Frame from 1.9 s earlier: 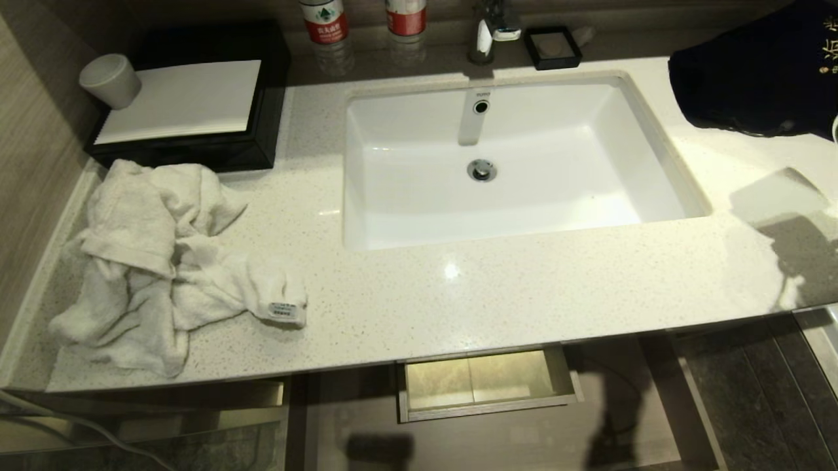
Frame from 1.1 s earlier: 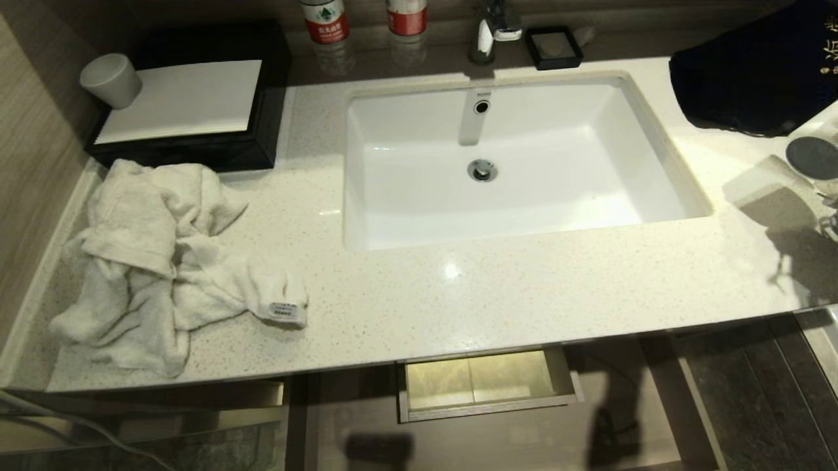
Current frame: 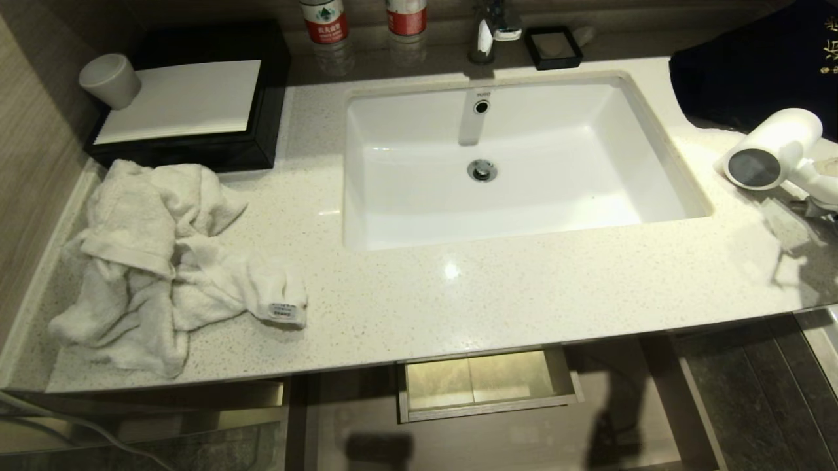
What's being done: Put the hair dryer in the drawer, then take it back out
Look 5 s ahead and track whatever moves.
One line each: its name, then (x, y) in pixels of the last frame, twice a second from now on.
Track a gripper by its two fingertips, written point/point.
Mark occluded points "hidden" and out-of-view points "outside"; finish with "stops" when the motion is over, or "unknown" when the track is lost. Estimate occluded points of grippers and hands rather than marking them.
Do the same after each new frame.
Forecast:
white hair dryer: (801, 165) (801, 164) (796, 152) (767, 118) (746, 89) (731, 62) (724, 42) (745, 19) (758, 4) hidden hidden
wooden vanity drawer: (495, 424) (495, 423) (494, 415) (490, 384) (487, 354) (484, 329) (483, 313) (487, 308) (490, 307) (495, 309) (500, 317)
robot's right gripper: (831, 162)/outside outside outside outside outside outside outside outside outside outside outside

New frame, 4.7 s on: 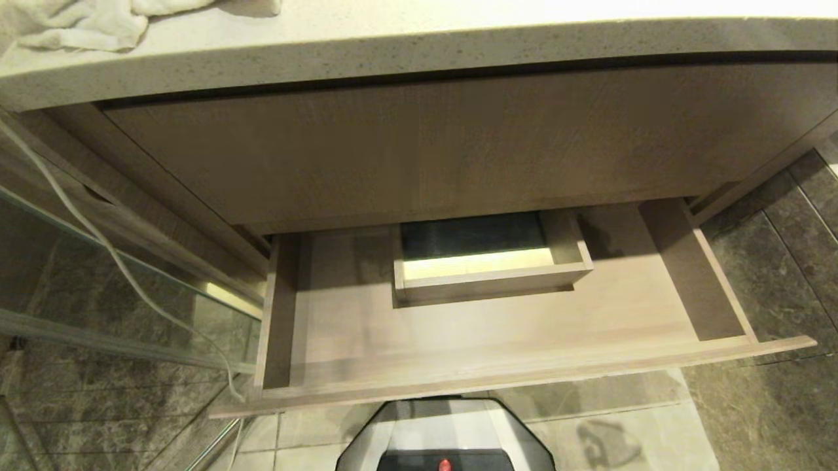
wooden vanity drawer: (498, 310) (502, 324) (506, 337) (508, 341) (509, 343) (511, 345) (511, 345) (511, 345) (511, 345) (506, 332) (495, 302)
robot's right gripper: outside outside outside outside outside outside outside outside outside outside (808, 384)/(809, 383)

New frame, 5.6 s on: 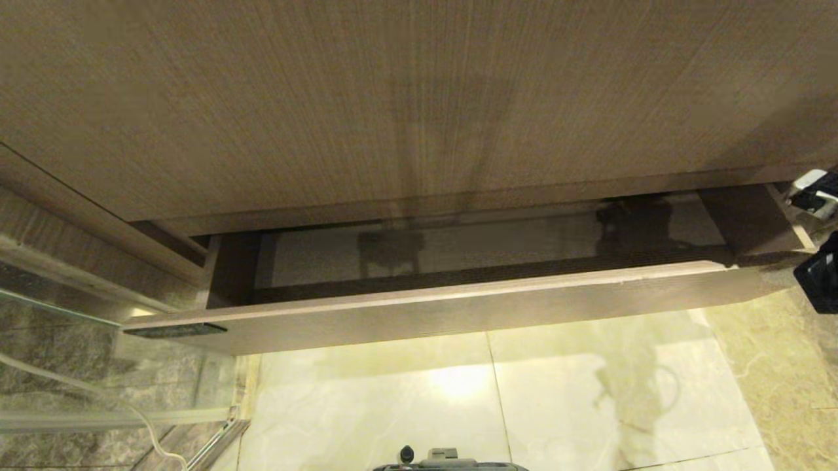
wooden vanity drawer: (482, 267) (482, 253) (482, 253) (482, 250) (482, 238) (482, 234) stops
robot's right gripper: (769, 271)/(771, 270) (799, 185)/(801, 184) (779, 257)/(780, 256) (749, 246)/(751, 245) (743, 206)/(745, 205) (755, 161)/(757, 161) (756, 232)/(758, 231) (823, 391)/(825, 390) outside outside outside

